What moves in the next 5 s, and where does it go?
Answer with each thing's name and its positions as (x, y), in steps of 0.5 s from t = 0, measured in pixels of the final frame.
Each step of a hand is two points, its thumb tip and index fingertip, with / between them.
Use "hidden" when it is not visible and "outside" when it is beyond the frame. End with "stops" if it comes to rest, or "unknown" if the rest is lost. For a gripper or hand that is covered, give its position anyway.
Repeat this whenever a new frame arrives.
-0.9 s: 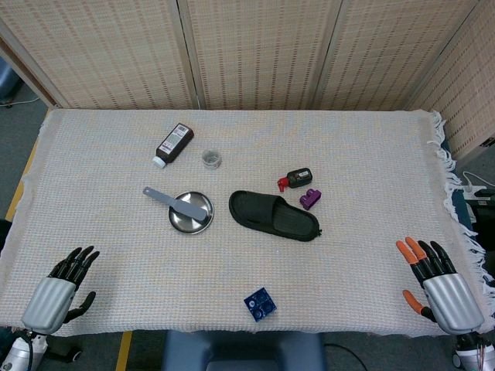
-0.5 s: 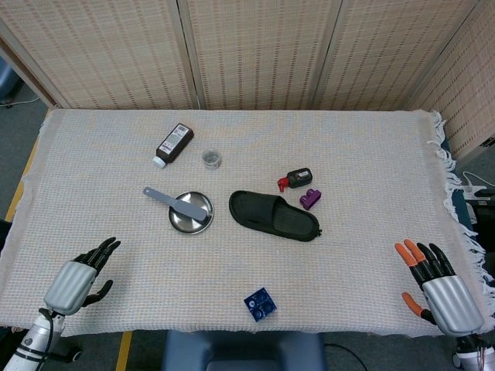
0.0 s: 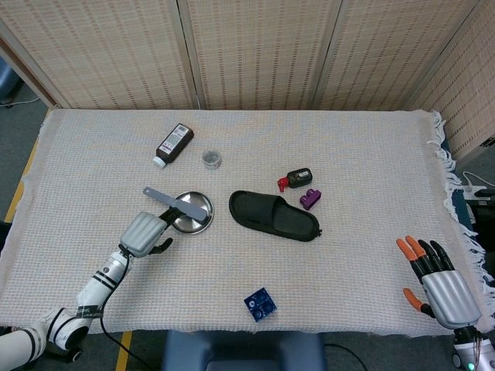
grey long-handled shoe brush: (177, 204) (177, 204) (177, 205) (176, 205) (184, 204) (203, 203) (225, 209) (238, 208) (236, 209) (237, 213) (237, 216)
left robot hand: (171, 239)/(186, 212) (179, 224)/(189, 198) (182, 217)/(193, 198) (182, 215)/(194, 201) (191, 215)/(204, 198) (211, 216)/(224, 195) (232, 220)/(245, 201) (245, 217)/(258, 201) (245, 217)/(258, 201) (251, 220)/(263, 206) (254, 224)/(265, 213)
right robot hand: (405, 289)/(398, 240) (406, 287)/(399, 238) (406, 287)/(399, 238) (399, 289)/(389, 241) (367, 275)/(348, 234) (333, 257)/(309, 224) (326, 257)/(302, 227) stops

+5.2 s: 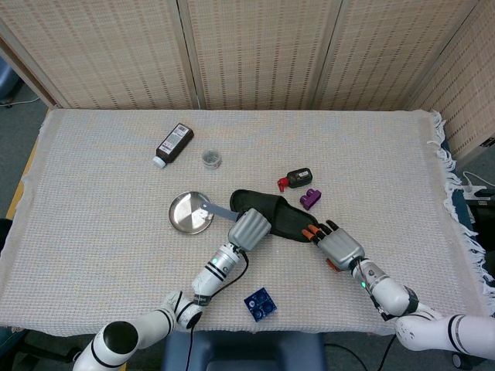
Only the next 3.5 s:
grey long-handled shoe brush: (235, 216) (221, 207) (210, 208) (178, 209) (170, 211) (174, 215) (174, 211) (174, 210)
left robot hand: (253, 226)/(264, 215) (243, 217)/(252, 203) (231, 219)/(239, 203) (199, 217)/(211, 201) (193, 218)/(207, 202) (205, 220)/(214, 195) (214, 221)/(223, 196) (185, 244)/(197, 208)
right robot hand: (327, 260)/(302, 230) (329, 257)/(305, 229) (328, 253)/(304, 223) (333, 245)/(308, 210) (333, 245)/(309, 210) (335, 246)/(309, 211) (336, 246)/(311, 211) (370, 260)/(352, 218)

